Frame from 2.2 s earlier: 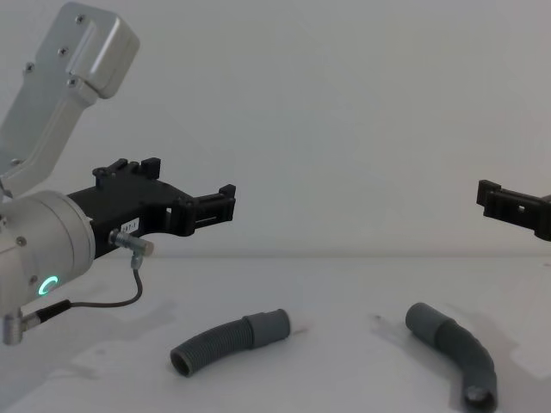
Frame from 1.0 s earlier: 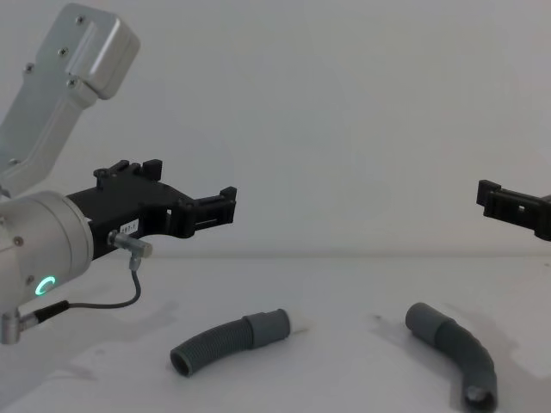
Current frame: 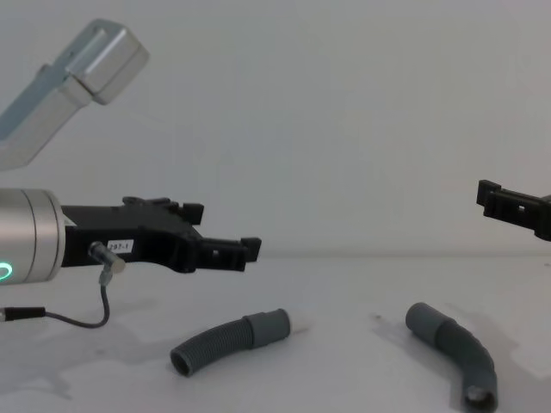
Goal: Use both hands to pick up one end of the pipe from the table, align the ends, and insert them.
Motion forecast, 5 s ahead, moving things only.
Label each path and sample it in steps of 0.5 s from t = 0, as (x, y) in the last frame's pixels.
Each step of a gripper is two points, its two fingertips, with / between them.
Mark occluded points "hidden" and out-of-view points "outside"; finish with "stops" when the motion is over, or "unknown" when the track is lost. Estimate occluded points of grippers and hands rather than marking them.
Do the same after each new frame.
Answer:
left gripper: (253, 249)/(195, 213) (270, 284)/(214, 248) (281, 310)/(227, 268) (283, 318)/(230, 279) (286, 328)/(233, 290) (286, 338)/(234, 299) (288, 345)/(236, 306) (289, 348)/(239, 310) (290, 352)/(243, 313) (291, 355)/(246, 316) (288, 352)/(249, 319)

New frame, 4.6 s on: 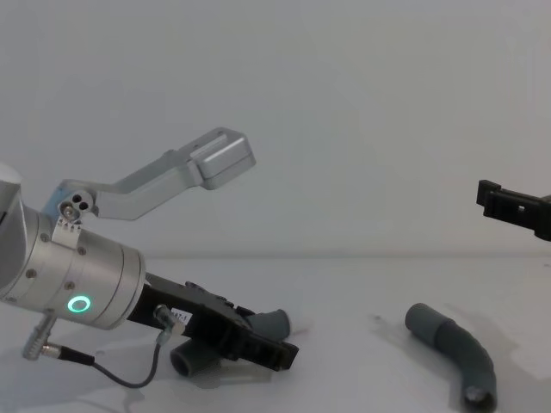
left gripper: (291, 355)/(247, 317) (287, 352)/(250, 320) (283, 350)/(253, 321) (280, 347)/(255, 324) stops
right gripper: (486, 193)/(549, 188) (486, 193)/(549, 188) (471, 196)/(548, 188) (444, 216)/(525, 205) (431, 240)/(513, 226) (432, 271)/(513, 254) (437, 303)/(516, 283) (434, 323)/(511, 302) (429, 337)/(505, 315) (425, 343)/(501, 322) (422, 348)/(498, 327)

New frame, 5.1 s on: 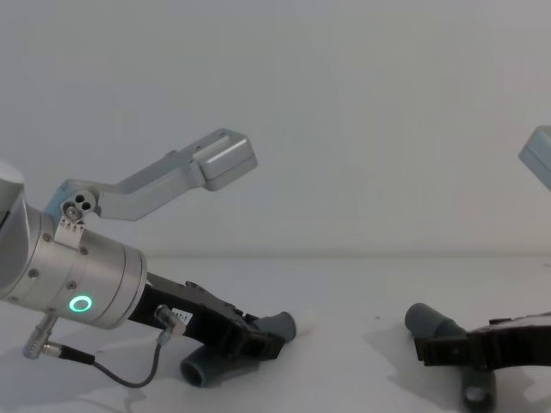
gray hose with white connector: (245, 344) (245, 344) (245, 344) (245, 344) (246, 342) (248, 339) (249, 335) (253, 313) (257, 287) (261, 260) (262, 272)
gray hose with plain cuff: (459, 349) (459, 349) (459, 349) (453, 351) (452, 348) (453, 343) (454, 338) (460, 322) (468, 302) (476, 282) (470, 289)
left gripper: (278, 347)/(256, 325) (278, 347)/(256, 325) (278, 347)/(256, 325) (278, 347)/(256, 325) (279, 345)/(257, 323) (280, 342)/(259, 320) (281, 339)/(260, 316) (284, 318)/(265, 295) (286, 293)/(271, 268) (289, 268)/(276, 242) (288, 281)/(278, 254)
right gripper: (421, 349)/(497, 329) (418, 354)/(494, 333) (416, 356)/(492, 336) (429, 354)/(475, 339) (436, 349)/(468, 337) (437, 341)/(466, 330) (439, 334)/(465, 324) (446, 318)/(470, 306) (455, 300)/(475, 285) (463, 281)/(481, 264) (455, 288)/(471, 270)

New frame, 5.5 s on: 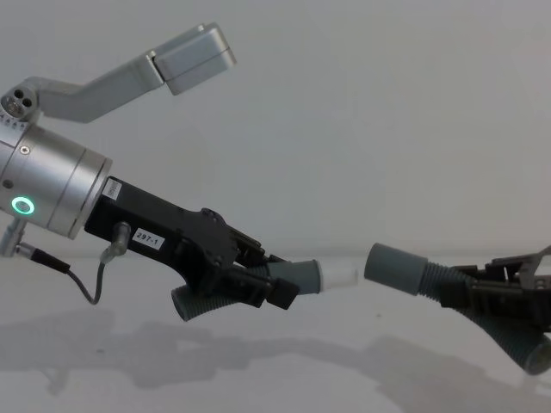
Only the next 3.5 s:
gray hose with white connector: (263, 284) (265, 284) (262, 283) (265, 277) (269, 274) (275, 273) (281, 275) (285, 277)
gray hose with plain cuff: (463, 296) (456, 306) (460, 308) (463, 306) (465, 303) (465, 300) stops
left gripper: (287, 295)/(279, 267) (289, 295)/(281, 267) (287, 294)/(279, 266) (289, 288)/(281, 261) (294, 285)/(285, 259) (300, 285)/(290, 258) (306, 287)/(296, 259) (310, 289)/(300, 261)
right gripper: (448, 295)/(461, 275) (440, 306)/(453, 286) (445, 308)/(457, 287) (447, 306)/(461, 285) (449, 303)/(463, 283) (450, 300)/(463, 280) (448, 297)/(461, 277) (445, 295)/(458, 275)

